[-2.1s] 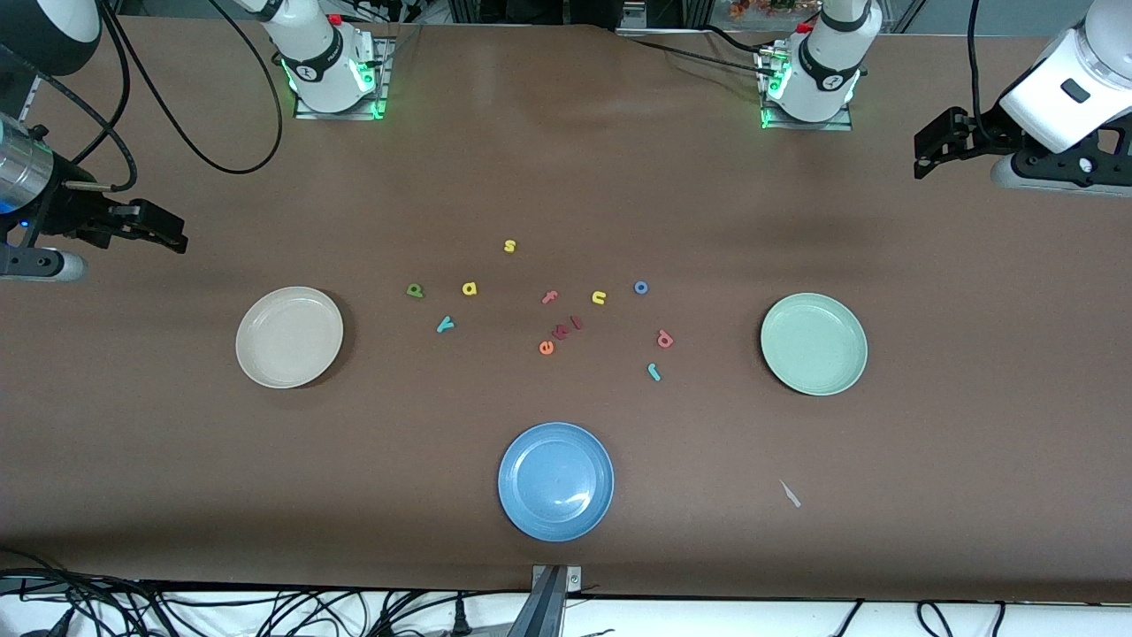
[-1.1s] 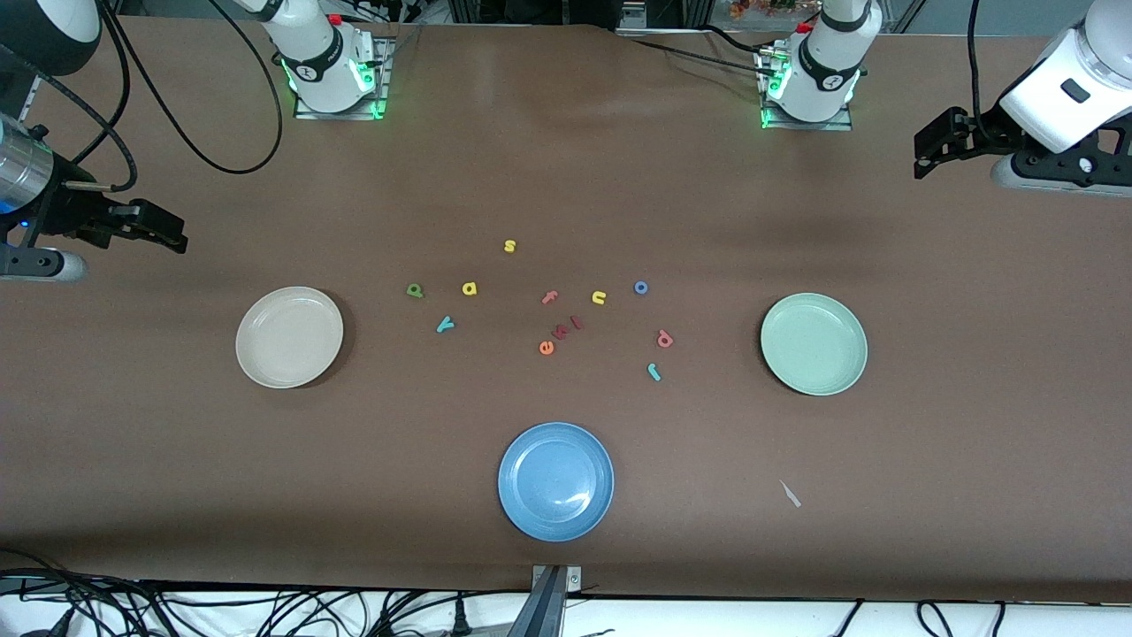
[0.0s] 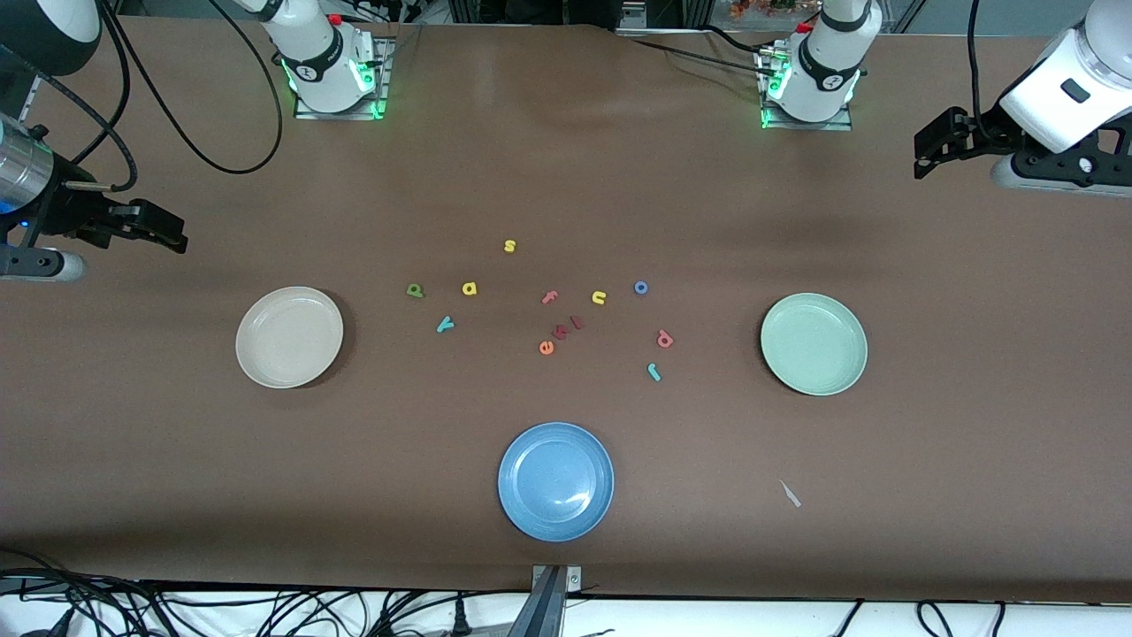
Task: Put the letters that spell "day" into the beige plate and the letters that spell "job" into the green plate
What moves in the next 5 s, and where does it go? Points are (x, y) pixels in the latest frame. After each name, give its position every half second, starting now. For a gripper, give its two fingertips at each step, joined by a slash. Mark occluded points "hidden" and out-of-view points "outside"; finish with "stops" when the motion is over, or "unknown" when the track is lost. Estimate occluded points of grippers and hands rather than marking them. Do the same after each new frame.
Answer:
robot's left gripper: (919, 172)/(993, 179) (919, 172)/(993, 179) (919, 172)/(993, 179) (919, 172)/(993, 179) (919, 172)/(993, 179) (919, 171)/(993, 178) (919, 170)/(992, 177) (903, 175)/(975, 183) (820, 201)/(884, 217) (760, 260)/(819, 279) (735, 276)/(794, 286)
robot's right gripper: (112, 242)/(182, 247) (112, 242)/(182, 247) (112, 242)/(182, 247) (112, 242)/(182, 247) (122, 240)/(191, 243) (129, 242)/(197, 244) (158, 246)/(224, 246) (183, 264)/(247, 263) (208, 276)/(271, 274) (240, 284)/(299, 281) (272, 277)/(329, 272)

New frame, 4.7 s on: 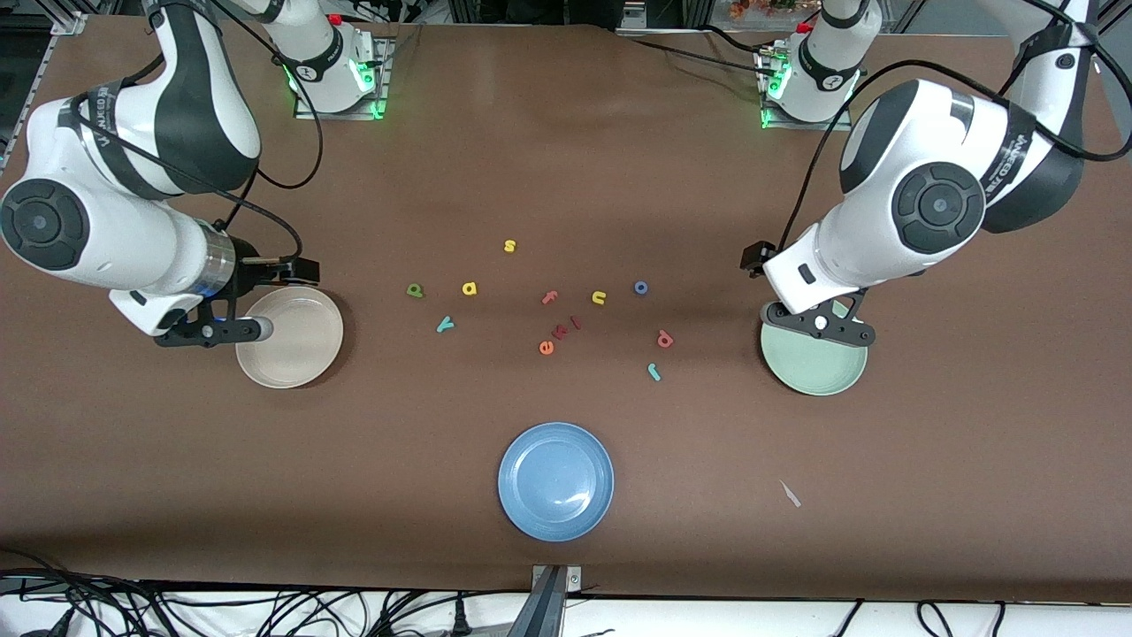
robot's left gripper: (756, 270)/(815, 286) (722, 277)/(780, 282) (713, 282)/(769, 283) (700, 308)/(753, 302) (679, 347)/(727, 339) (656, 357)/(700, 348) (633, 348)/(676, 338) (645, 350)/(681, 341) (646, 348)/(679, 339) (655, 345)/(669, 341) (656, 345)/(668, 341)
robot's right gripper: (253, 283)/(312, 279) (285, 275)/(342, 268) (325, 272)/(380, 265) (371, 270)/(424, 263) (399, 272)/(451, 264) (422, 288)/(471, 280) (439, 293)/(485, 284) (437, 297)/(481, 286) (442, 298)/(485, 289) (447, 296)/(484, 289) (451, 295)/(483, 289)

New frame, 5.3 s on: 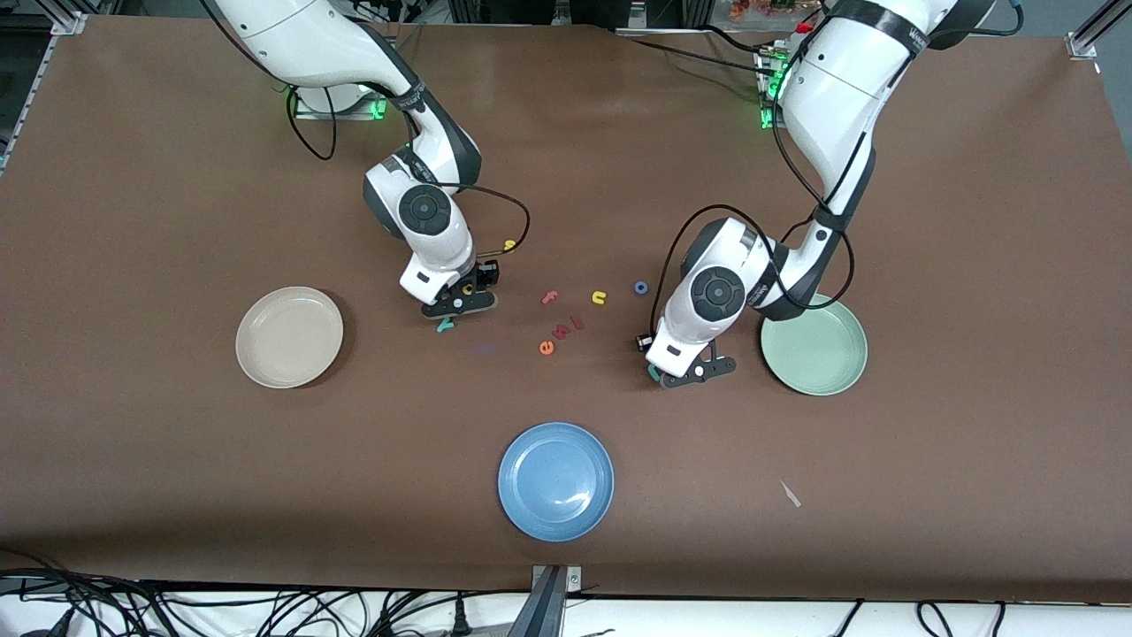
robot's left gripper: (655, 345)/(668, 341) (674, 349)/(688, 346) (762, 374)/(777, 373) (840, 369)/(854, 370) (823, 354)/(837, 355) (813, 352)/(840, 354) (807, 353)/(852, 356) (799, 354)/(845, 357) (749, 352)/(795, 350) (671, 341)/(718, 336) (640, 376)/(686, 368)
robot's right gripper: (453, 294)/(482, 289) (457, 292)/(482, 288) (459, 292)/(480, 288) (462, 292)/(478, 289) (463, 292)/(477, 289) (448, 291)/(462, 289) (378, 308)/(393, 304) (318, 323)/(333, 316) (275, 342)/(288, 333) (278, 347)/(298, 334) (277, 343)/(319, 320)

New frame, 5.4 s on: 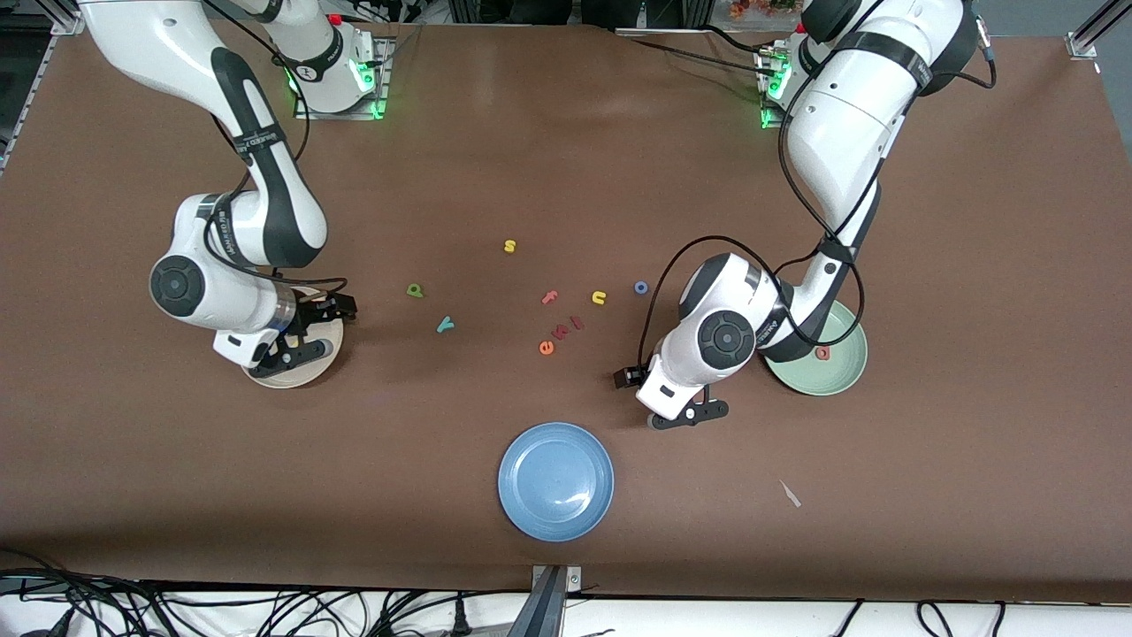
robot's left gripper: (626, 379)/(671, 370) (642, 380)/(670, 373) (644, 372)/(664, 366) (652, 369)/(658, 367) (656, 371)/(661, 369) (707, 365)/(713, 364) (787, 362)/(793, 362) (797, 346)/(809, 345) (779, 346)/(823, 345) (753, 333)/(801, 334) (703, 290)/(752, 290)
robot's right gripper: (306, 330)/(350, 315) (325, 321)/(369, 308) (358, 311)/(401, 295) (366, 312)/(403, 284) (376, 319)/(405, 283) (391, 309)/(415, 272) (390, 311)/(409, 272) (391, 310)/(408, 271) (397, 310)/(413, 270) stops

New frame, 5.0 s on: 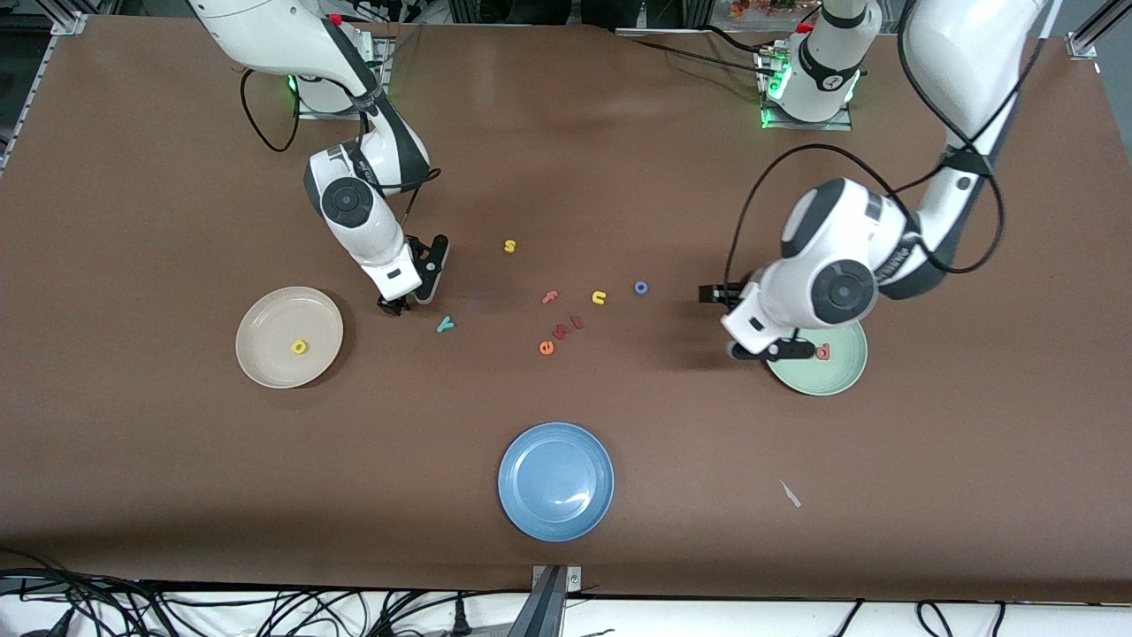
robot's left gripper: (709, 293)/(758, 292) (640, 271)/(684, 270) (633, 266)/(677, 268) (624, 266)/(660, 269) (628, 280)/(658, 284) (627, 285)/(655, 289) (627, 283)/(651, 287) (634, 287)/(650, 290) (636, 289)/(648, 290) (655, 295)/(667, 296) (711, 319)/(724, 321)
robot's right gripper: (404, 308)/(417, 274) (406, 308)/(417, 280) (407, 307)/(416, 283) (408, 305)/(416, 286) (410, 304)/(415, 288) (411, 302)/(415, 290) (411, 301)/(415, 290) (402, 293)/(408, 281) (358, 289)/(368, 278) (312, 297)/(324, 289) (289, 316)/(303, 312)

